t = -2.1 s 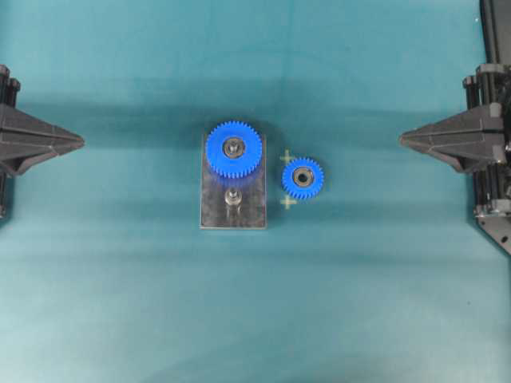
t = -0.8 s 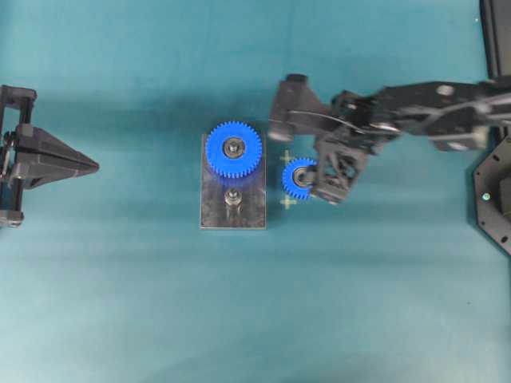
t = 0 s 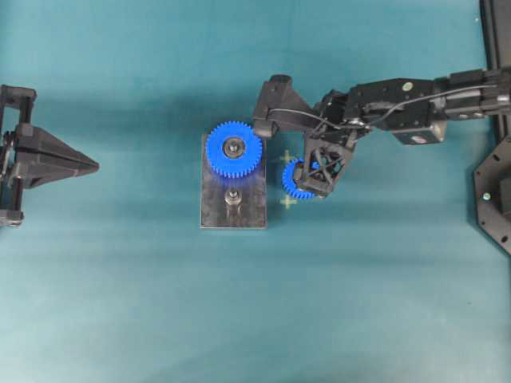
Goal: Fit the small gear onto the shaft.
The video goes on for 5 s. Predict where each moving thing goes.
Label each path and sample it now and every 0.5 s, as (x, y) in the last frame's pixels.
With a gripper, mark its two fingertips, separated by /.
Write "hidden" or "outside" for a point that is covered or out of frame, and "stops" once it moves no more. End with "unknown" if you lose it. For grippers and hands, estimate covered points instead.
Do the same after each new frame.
small blue gear: (303, 178) (288, 176) (266, 179) (246, 187) (233, 193) stops
robot's right gripper: (306, 185)/(318, 145) (308, 178)/(313, 162) (246, 176)/(250, 156) (235, 183)/(238, 164) (235, 189)/(239, 170) (232, 194)/(238, 163) (226, 175)/(226, 175) (244, 176)/(244, 176) (267, 203)/(267, 203) (228, 180)/(228, 180) (286, 208)/(286, 208)

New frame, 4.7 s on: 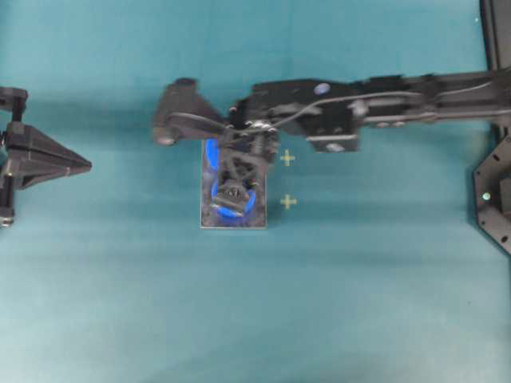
robot's right gripper: (245, 180)/(245, 180) (290, 205)/(290, 205) (277, 182)/(277, 182) (233, 167)/(233, 167) (257, 193)/(257, 193) (214, 170)/(214, 170) (229, 173)/(229, 173) (268, 191)/(268, 191) (280, 172)/(280, 172) (303, 175)/(303, 175) (302, 176)/(302, 176)

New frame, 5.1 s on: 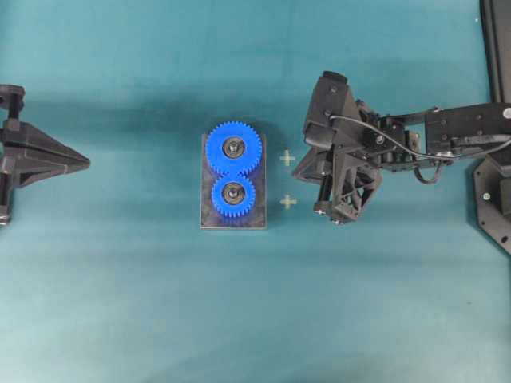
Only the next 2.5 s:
robot's right gripper: (302, 176)/(302, 176) (294, 177)/(294, 177) stops

